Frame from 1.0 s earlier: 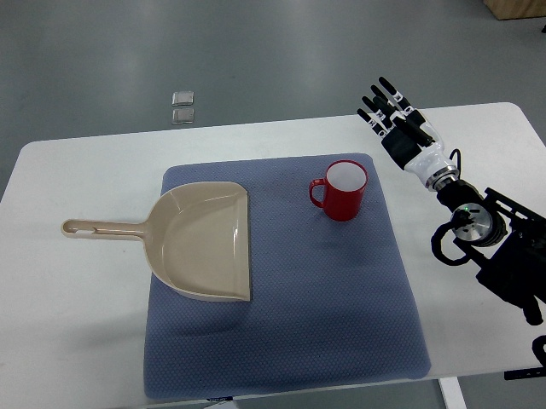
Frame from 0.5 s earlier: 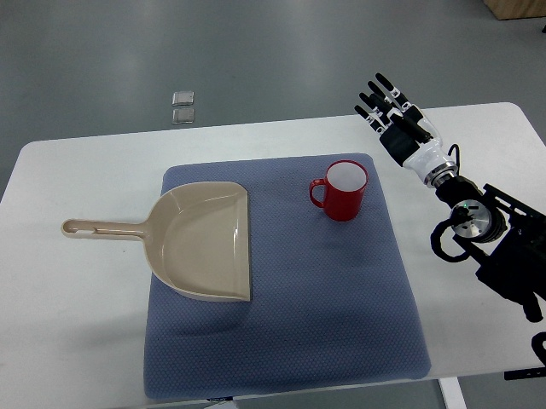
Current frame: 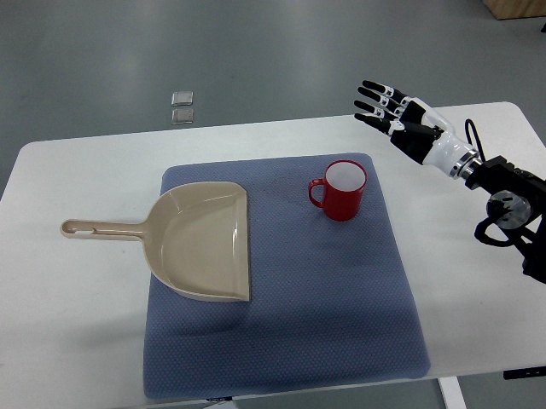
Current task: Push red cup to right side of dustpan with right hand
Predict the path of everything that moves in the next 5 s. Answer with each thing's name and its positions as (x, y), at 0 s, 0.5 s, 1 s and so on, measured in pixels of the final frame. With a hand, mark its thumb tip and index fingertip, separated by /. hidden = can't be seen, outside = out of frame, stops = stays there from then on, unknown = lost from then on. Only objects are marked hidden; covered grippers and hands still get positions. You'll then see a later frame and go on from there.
red cup: (342, 191) (342, 191) (342, 191) (342, 191) (342, 191) (342, 191) (336, 194) (323, 200) (307, 205) (291, 210) (286, 214)
right robot hand: (357, 116)/(363, 83) (369, 152)/(360, 110) (365, 169)/(355, 126) (363, 178)/(355, 135) (355, 187)/(351, 144) (339, 195)/(338, 152) (327, 203)/(327, 159) (308, 215)/(309, 169) (288, 219)/(290, 173) (271, 221)/(272, 174) (266, 228)/(266, 181)

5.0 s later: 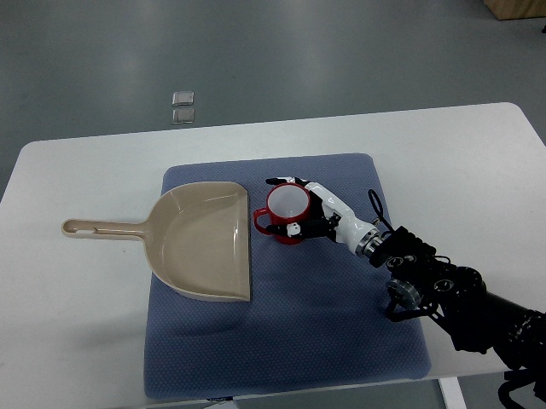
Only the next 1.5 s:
red cup: (286, 214) (275, 219) (268, 224) (268, 226)
right robot hand: (266, 228)/(266, 181) (256, 228)/(255, 179) (250, 233)/(248, 184) (247, 231)/(245, 181)

